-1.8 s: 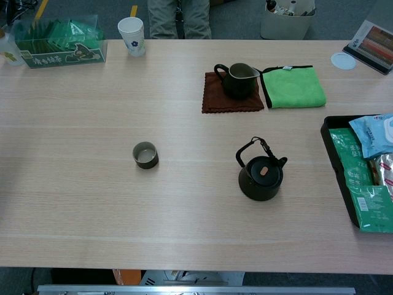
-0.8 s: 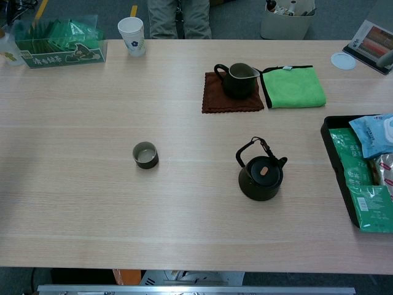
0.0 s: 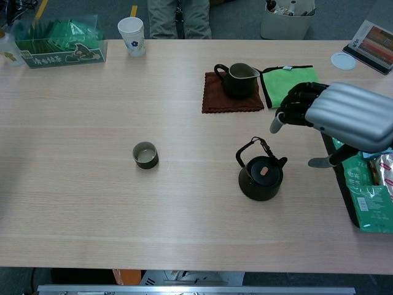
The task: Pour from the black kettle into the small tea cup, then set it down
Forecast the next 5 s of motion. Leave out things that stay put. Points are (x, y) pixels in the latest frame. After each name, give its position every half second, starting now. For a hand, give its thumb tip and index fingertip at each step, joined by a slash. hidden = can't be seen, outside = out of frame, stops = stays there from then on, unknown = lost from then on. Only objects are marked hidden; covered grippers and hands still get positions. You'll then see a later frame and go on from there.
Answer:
black kettle: (261, 173) (261, 173) (261, 173) (259, 174) (252, 171) (251, 170) (251, 170) (251, 170) (251, 170) (251, 171) (256, 172)
right robot hand: (310, 163)/(273, 131) (295, 148)/(257, 109) (280, 142)/(243, 102) (266, 145)/(230, 107) (246, 142)/(210, 104) (223, 132)/(191, 94) (235, 133)/(207, 100) (244, 167)/(217, 136) (252, 180)/(223, 150) (259, 190)/(228, 162) (272, 197)/(237, 171)

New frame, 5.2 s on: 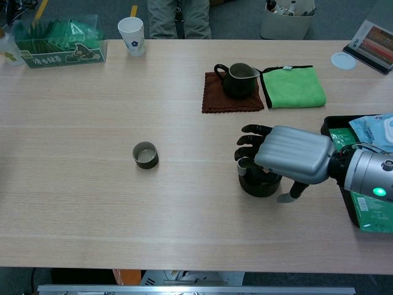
black kettle: (259, 173) (268, 173) (279, 171) (281, 171) (282, 171) (282, 171) (269, 162) (255, 153) (249, 150) stops
right robot hand: (279, 200)/(242, 173) (295, 204)/(257, 178) (308, 205)/(266, 177) (312, 193)/(261, 153) (314, 188)/(262, 144) (303, 181)/(255, 138) (291, 168)/(245, 124) (276, 145)/(235, 100) (270, 143)/(227, 92) (271, 181)/(219, 135) (267, 192)/(213, 147)

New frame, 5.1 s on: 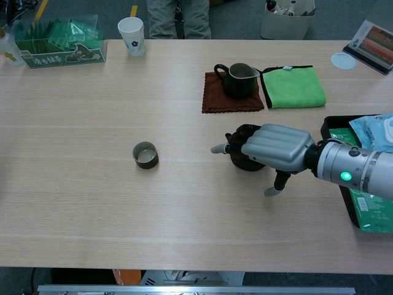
black kettle: (249, 150) (254, 152) (263, 151) (265, 151) (265, 151) (266, 152) (266, 152) (267, 154) (266, 159) (269, 162) (272, 157)
right robot hand: (266, 194)/(212, 150) (284, 200)/(228, 155) (295, 199)/(239, 152) (299, 187)/(257, 150) (304, 185)/(269, 152) (305, 189)/(273, 159) (306, 195)/(276, 166) (301, 195)/(283, 173) (290, 185)/(288, 170) (283, 176)/(292, 159) (275, 167)/(297, 148)

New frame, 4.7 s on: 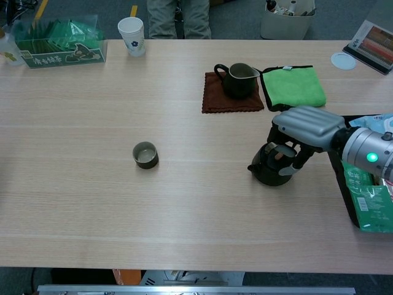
black kettle: (271, 163) (273, 153) (274, 146) (276, 140) (278, 130) (281, 118) (298, 99) (306, 94) (311, 93) (313, 94) (315, 94)
left robot hand: outside outside outside outside outside outside (76, 159)/(101, 120) (108, 163)/(133, 127) (129, 169)/(150, 136) (137, 169)/(155, 141) (142, 167)/(159, 144)
right robot hand: (281, 173)/(294, 154) (272, 163)/(298, 143) (270, 148)/(303, 133) (269, 133)/(306, 126) (270, 122)/(308, 119) (272, 109)/(313, 107) (289, 85)/(332, 84) (298, 79)/(343, 78) (302, 79)/(348, 78) (305, 79)/(351, 78) (307, 80)/(353, 79)

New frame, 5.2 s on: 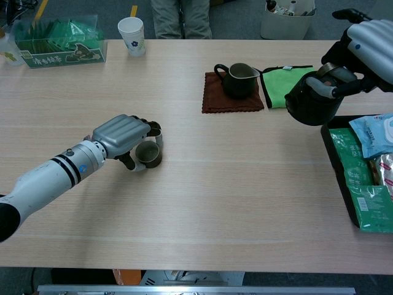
black kettle: (316, 95) (320, 92) (324, 92) (320, 92) (302, 93) (265, 100) (234, 109) (217, 114) (209, 113) (203, 111) (200, 109)
small tea cup: (149, 154) (168, 151) (179, 149) stops
left robot hand: (144, 167)/(161, 145) (164, 164)/(180, 142) (176, 161)/(190, 138) (166, 156)/(191, 115) (128, 136)/(151, 90) (74, 124)/(96, 70) (51, 124)/(71, 65) (42, 125)/(61, 62) (47, 126)/(64, 62) (42, 127)/(58, 61) (41, 127)/(55, 62)
right robot hand: (308, 81)/(354, 79) (313, 77)/(360, 76) (318, 76)/(365, 76) (313, 78)/(360, 77) (292, 81)/(336, 79) (250, 90)/(288, 86) (215, 104)/(244, 97) (196, 112)/(219, 105) (186, 117)/(207, 109) (179, 119)/(199, 111) (178, 119)/(196, 111)

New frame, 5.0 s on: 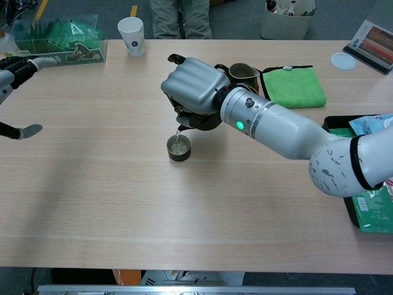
black kettle: (200, 109) (201, 114) (203, 117) (218, 116) (249, 122) (260, 134) (254, 143) stops
left robot hand: (41, 127)/(55, 62) (42, 130)/(57, 66) (48, 132)/(64, 71) (52, 133)/(71, 72) (57, 135)/(76, 76) (58, 137)/(78, 79) (58, 139)/(78, 82) (61, 141)/(82, 84) (63, 141)/(84, 85) stops
right robot hand: (178, 119)/(196, 111) (177, 120)/(197, 112) (180, 118)/(202, 112) (200, 111)/(226, 105) (233, 116)/(260, 112) (247, 128)/(271, 125) (244, 137)/(268, 135) (246, 139)/(265, 137) (244, 152)/(261, 135) (246, 152)/(259, 133) (246, 151)/(255, 132)

